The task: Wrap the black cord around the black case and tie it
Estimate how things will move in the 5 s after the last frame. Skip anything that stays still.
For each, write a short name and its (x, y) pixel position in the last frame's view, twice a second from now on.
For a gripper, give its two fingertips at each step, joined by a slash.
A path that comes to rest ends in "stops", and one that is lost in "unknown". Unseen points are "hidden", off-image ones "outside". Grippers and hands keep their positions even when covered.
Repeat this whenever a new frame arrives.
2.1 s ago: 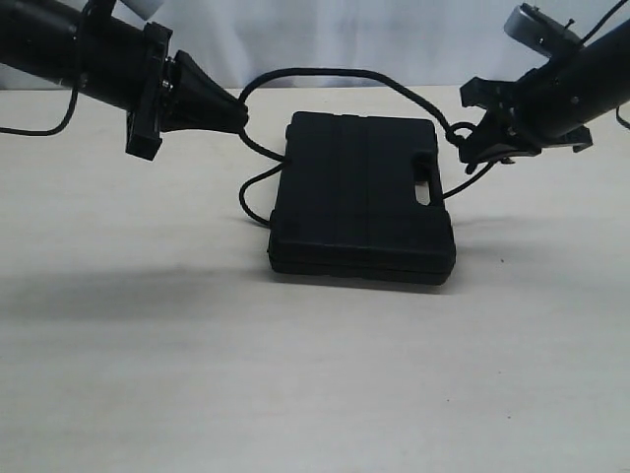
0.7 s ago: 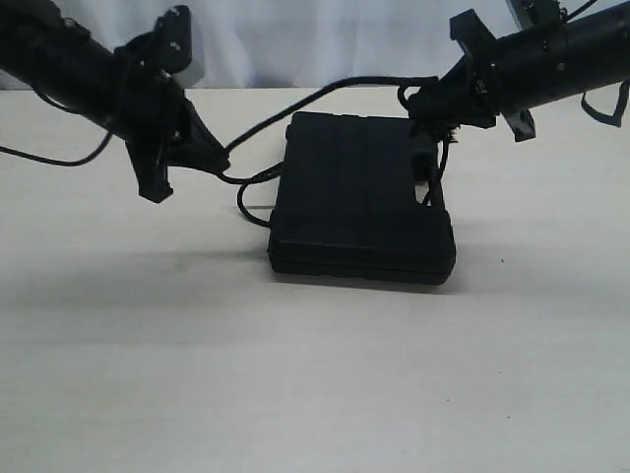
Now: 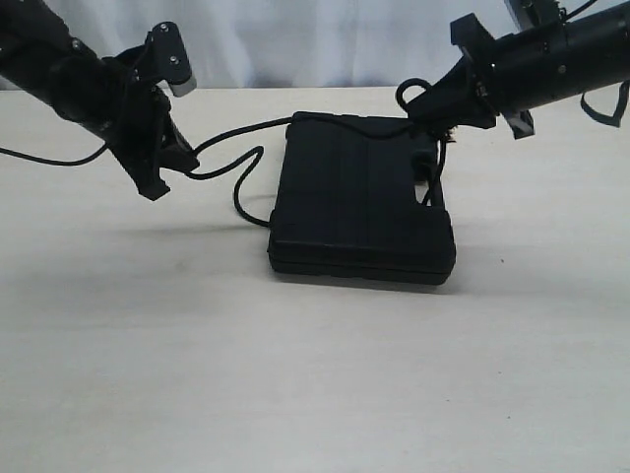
black cord: (320, 158) (332, 163) (334, 166) (330, 169) (330, 169) (330, 169) (330, 169) (331, 156) (343, 159) (344, 161) (347, 164)
robot's left gripper: (192, 165)/(193, 167) (260, 174)/(261, 176) (192, 166)/(199, 184) (146, 70)/(163, 122) (284, 92)/(291, 127) (337, 125)/(334, 158) (345, 160)/(336, 190) (338, 109)/(338, 112) (388, 122)/(388, 125) (388, 136)/(388, 139) (396, 140)/(396, 143)
robot's right gripper: (408, 114)/(410, 116) (420, 130)/(423, 132) (448, 143)/(452, 145) (449, 144)/(452, 145) (449, 144)/(452, 145) (448, 146)/(451, 148) (447, 145)/(451, 147) (445, 131)/(448, 134) (448, 122)/(451, 124) stops

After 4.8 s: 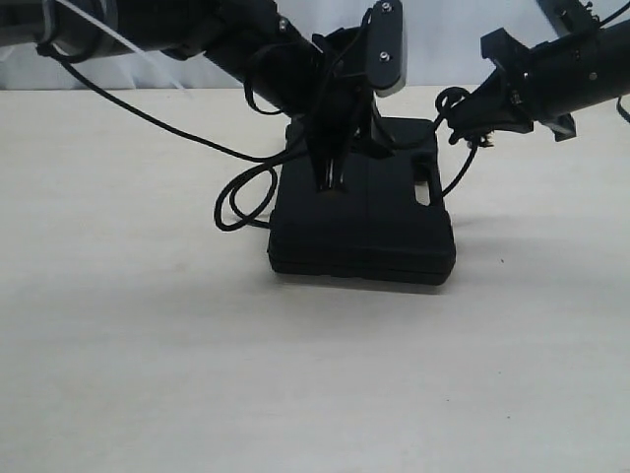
black cord: (345, 163) (350, 165) (354, 161) (356, 164) (355, 165) (357, 165) (360, 164) (362, 164) (362, 163) (362, 161) (366, 151)
robot's left gripper: (388, 147)/(388, 150) (399, 149)/(399, 152) (413, 114)/(414, 117) (416, 128)/(417, 131) (425, 124)/(426, 126) (425, 122)/(427, 124) (426, 123)/(427, 125) (426, 123)/(427, 125) (426, 123)/(427, 125) (423, 118)/(424, 120) (396, 78)/(412, 109)
robot's right gripper: (448, 121)/(450, 124) (447, 121)/(450, 124) (446, 123)/(449, 125) (440, 126)/(442, 128) (405, 138)/(415, 144) (411, 117)/(447, 141) (415, 104)/(454, 132) (436, 58)/(495, 94) (475, 85)/(493, 118) (447, 81)/(455, 108) (458, 32)/(459, 36)

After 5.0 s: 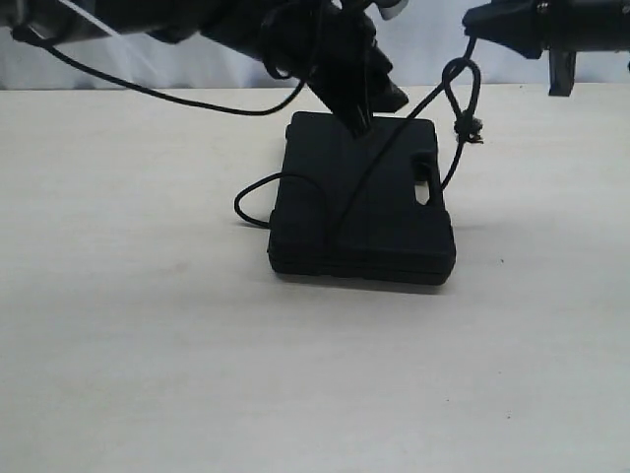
black case: (361, 198) (361, 198) (361, 198) (361, 198) (361, 198) (362, 195) (360, 190) (323, 193) (299, 203) stops
black cord: (366, 151) (358, 146) (347, 151) (327, 149) (285, 135) (253, 146) (222, 159) (203, 194) (190, 219) (191, 212) (192, 212)
robot's left gripper: (390, 72)/(406, 106) (424, 20)/(451, 51) (431, 75)/(432, 76) outside outside outside outside outside outside outside (173, 151)/(173, 151)
robot's right gripper: (461, 23)/(462, 28) outside outside outside/(599, 14) (432, 140)/(488, 142) (426, 197)/(460, 201) (433, 188)/(446, 192) (385, 183)/(398, 186) (370, 185)/(384, 190) (364, 183)/(386, 190) (463, 169)/(468, 168)

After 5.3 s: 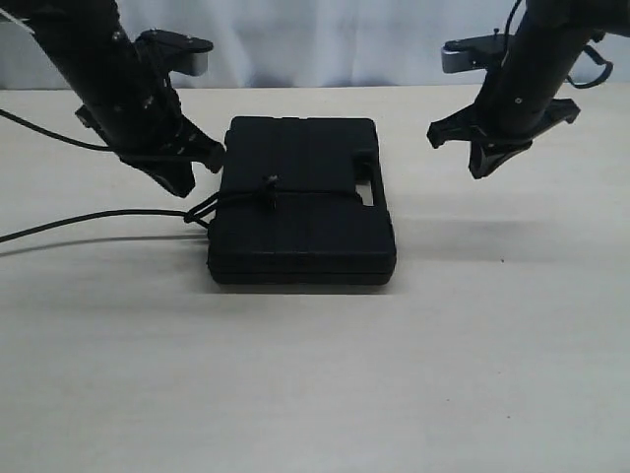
robot's left gripper: (187, 191)/(187, 191) (163, 228)/(163, 228) (99, 159)/(99, 159) (97, 162)/(98, 162) (26, 269)/(26, 269) outside outside outside outside stops
robot's right gripper: (476, 171)/(480, 170) (546, 178)/(550, 177) outside (626, 228)/outside outside outside outside outside outside outside outside

